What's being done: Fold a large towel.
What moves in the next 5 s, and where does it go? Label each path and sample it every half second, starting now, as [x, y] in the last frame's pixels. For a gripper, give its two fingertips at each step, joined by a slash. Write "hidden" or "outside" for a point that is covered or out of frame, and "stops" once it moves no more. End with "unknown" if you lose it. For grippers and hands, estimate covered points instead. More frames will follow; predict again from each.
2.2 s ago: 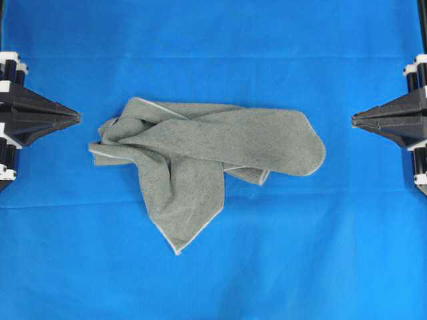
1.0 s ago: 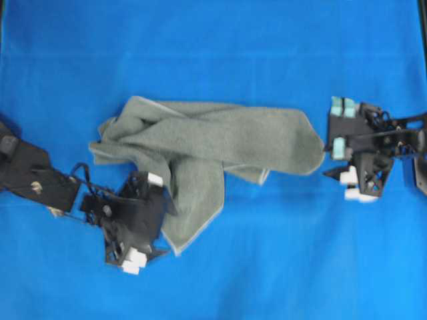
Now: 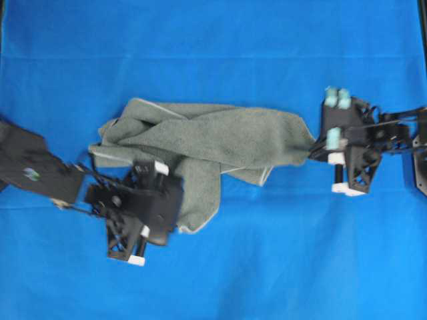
grey towel: [200, 151] [219, 136] [192, 57] [198, 29] [209, 183] [204, 169] [206, 149] [209, 137] [209, 143] [208, 146] [208, 149]
robot's left gripper: [179, 223]/[178, 230] [148, 132]/[147, 141] outside outside outside [43, 37]/[39, 44] outside [92, 68]/[94, 73] [87, 160]/[87, 165] [100, 180]/[100, 186] [99, 168]/[96, 209]
robot's right gripper: [308, 163]/[308, 150] [350, 130]/[349, 113] outside outside [426, 164]/[414, 131] [352, 31]/[363, 14] outside [329, 60]/[338, 48] [334, 162]/[339, 150] [319, 191]/[328, 164] [316, 210]/[325, 170]

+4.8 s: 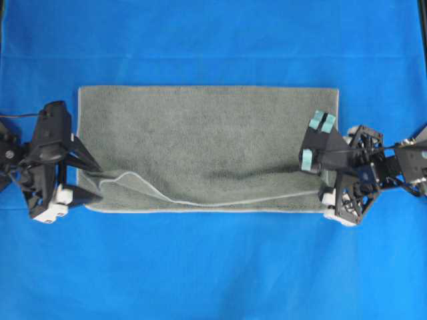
grey towel: [208, 149] [208, 149] [208, 149] [208, 149] [209, 147] [214, 115] [227, 95] [233, 126] [300, 144] [302, 151] [276, 153]
robot's left gripper: [103, 169]/[104, 199] [88, 146]/[81, 188] [92, 84]/[105, 118] [98, 88]/[112, 116] [101, 102]/[103, 107] [104, 82]/[106, 88] [118, 140]/[118, 147] [220, 253]/[218, 262] [323, 289]/[322, 298] [328, 294]/[328, 302] [203, 278]/[203, 284]
robot's right gripper: [317, 201]/[328, 163] [315, 182]/[327, 139] [315, 104]/[337, 71] [313, 108]/[332, 79] [318, 97]/[324, 87] [327, 88]/[334, 75] [328, 4]/outside outside outside outside [219, 12]/[226, 1]

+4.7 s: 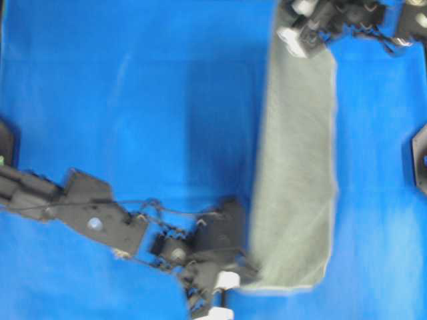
grey towel: [295, 153] [263, 153] [234, 154] [228, 155] [228, 155] [227, 155] [227, 154] [227, 153] [230, 163] [233, 173] [235, 182]
robot's left gripper: [264, 288]/[264, 295] [195, 275]/[196, 282] [203, 242]/[202, 283] [176, 186]/[169, 234] [152, 57]/[160, 102] [174, 10]/[193, 41] [188, 18]/[206, 42] [189, 34]/[192, 38] outside/[193, 3] [181, 52]/[183, 58] [168, 179]/[167, 185]
robot's right gripper: outside [211, 12]/[218, 0] [219, 24]/outside [256, 59]/[272, 8] [313, 64]/[333, 18] [297, 49]/[320, 18] [275, 61]/[294, 32] [275, 50]/[283, 39] [292, 15]/[301, 3] [295, 72]/[301, 57] [293, 176]/[296, 161]

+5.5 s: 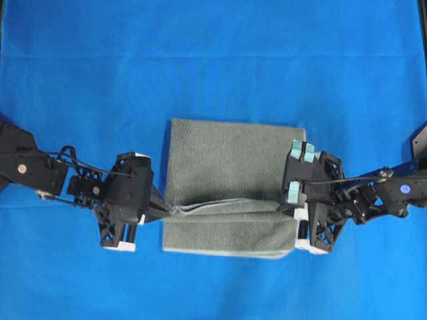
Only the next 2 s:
robot's left gripper: [164, 213]/[163, 219] [172, 208]/[163, 248] [156, 222]/[140, 266] [98, 173]/[78, 223] [53, 121]/[43, 168]
robot's right gripper: [282, 217]/[284, 201] [281, 252]/[284, 210] [297, 276]/[294, 227] [345, 209]/[343, 151] [389, 142]/[395, 92]

